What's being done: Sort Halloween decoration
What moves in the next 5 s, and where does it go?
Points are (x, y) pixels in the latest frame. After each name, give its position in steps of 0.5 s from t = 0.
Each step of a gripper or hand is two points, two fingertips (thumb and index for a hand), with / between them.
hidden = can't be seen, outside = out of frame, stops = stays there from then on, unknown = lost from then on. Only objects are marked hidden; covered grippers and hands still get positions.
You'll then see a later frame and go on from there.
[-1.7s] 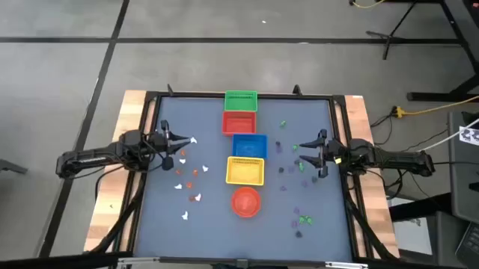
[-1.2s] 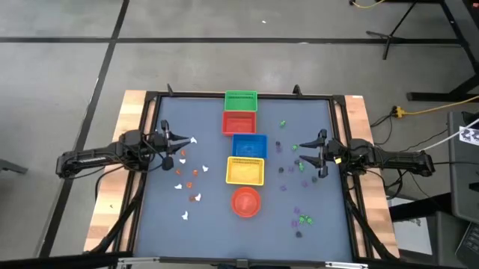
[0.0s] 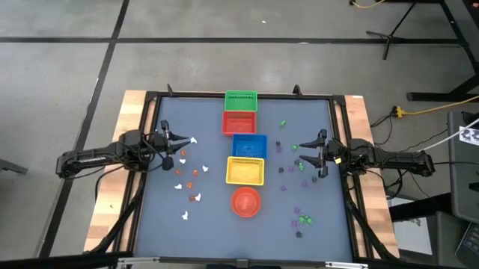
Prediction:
robot's right gripper: (299, 156)/(299, 146) (299, 156)/(299, 146) (299, 156)/(299, 146) (304, 136)/(307, 128) (303, 125)/(308, 117) (295, 115)/(302, 108) (292, 114)/(298, 108) (280, 118)/(285, 112) (278, 122)/(281, 114) (281, 124)/(284, 117) (280, 126)/(283, 119)

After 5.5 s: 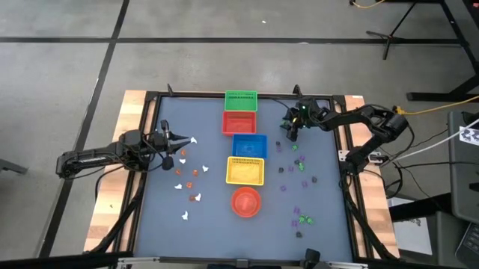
green toy figure: (283, 124) (282, 122) (281, 122) (276, 112) (272, 101) (268, 91) (261, 95) (254, 98) (253, 99) (252, 102) (251, 103)
human hand: outside outside outside outside outside outside outside (280, 258)/(284, 245) (279, 257)/(283, 243) (277, 262)/(282, 251) (275, 267)/(281, 260)
robot's left gripper: (189, 139)/(190, 142) (189, 139)/(190, 142) (189, 139)/(190, 142) (189, 139)/(190, 142) (189, 139)/(190, 142) (189, 139)/(190, 142) (189, 138)/(190, 141) (189, 138)/(190, 141) (189, 137)/(189, 140) (186, 127)/(187, 133) (183, 120)/(187, 127)
robot's right gripper: (281, 126)/(283, 120) (282, 124)/(283, 121) (282, 123)/(283, 122) (282, 123)/(283, 122) (278, 114)/(278, 113) (269, 91)/(270, 90) (256, 98)/(256, 97) (254, 99)/(254, 98) (253, 98)/(254, 97) (252, 102)/(254, 95) (258, 106)/(259, 99)

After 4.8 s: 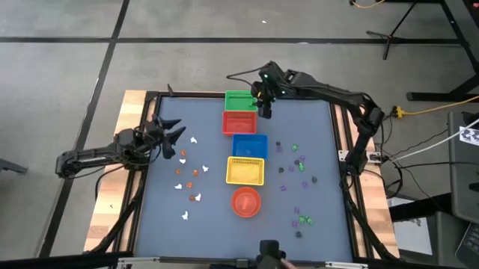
robot's left gripper: (182, 120)/(185, 127) (186, 119)/(190, 126) (193, 117)/(198, 124) (196, 127)/(200, 133) (192, 135)/(197, 141) (192, 138)/(196, 144) (193, 139)/(196, 143) (193, 140)/(195, 143) (194, 140)/(195, 142) (196, 138)/(197, 140) (197, 137)/(198, 139)
robot's right gripper: (253, 105)/(254, 97) (266, 108)/(266, 100) (280, 119)/(281, 112) (287, 129)/(289, 122) stops

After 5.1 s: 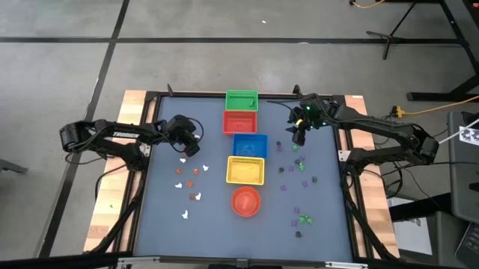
white toy ghost: (196, 137) (196, 137) (198, 135) (201, 132) (205, 129) (210, 122) (217, 114) (223, 117) (231, 120) (239, 124) (242, 126)
robot's left gripper: (197, 137)/(198, 139) (197, 137)/(199, 139) (197, 137)/(198, 139) (198, 137)/(198, 139) (202, 133)/(203, 134) (210, 122)/(211, 123) (214, 114)/(215, 116) (226, 118)/(227, 119) (237, 117)/(237, 118) stops

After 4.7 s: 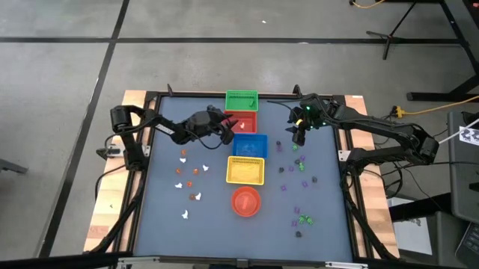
green toy figure: (295, 147) (295, 147) (295, 147) (295, 147) (295, 147) (295, 147) (294, 146) (283, 131) (266, 115) (252, 102) (249, 102)
robot's left gripper: (235, 115)/(238, 121) (234, 115)/(239, 121) (234, 115)/(238, 121) (234, 115)/(238, 121) (234, 115)/(238, 121) (234, 115)/(238, 121) (234, 115)/(238, 121) (235, 113)/(239, 119) (234, 104)/(238, 111) (231, 106)/(235, 113) (233, 119)/(235, 126)
robot's right gripper: (286, 130)/(288, 123) (288, 132)/(290, 126) (294, 142)/(294, 136) (295, 146)/(293, 139) (296, 150)/(295, 144) (296, 151)/(295, 145) (296, 148)/(296, 147) (288, 134)/(288, 132) (261, 105)/(262, 103) (248, 100)/(249, 98) (246, 101)/(247, 99)

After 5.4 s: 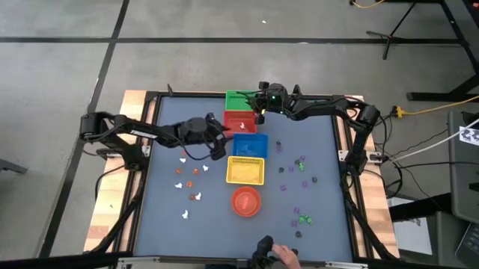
robot's left gripper: (232, 131)/(234, 138) (219, 142)/(221, 150) (203, 165)/(203, 172) (199, 167)/(198, 175) (197, 169)/(197, 177) stops

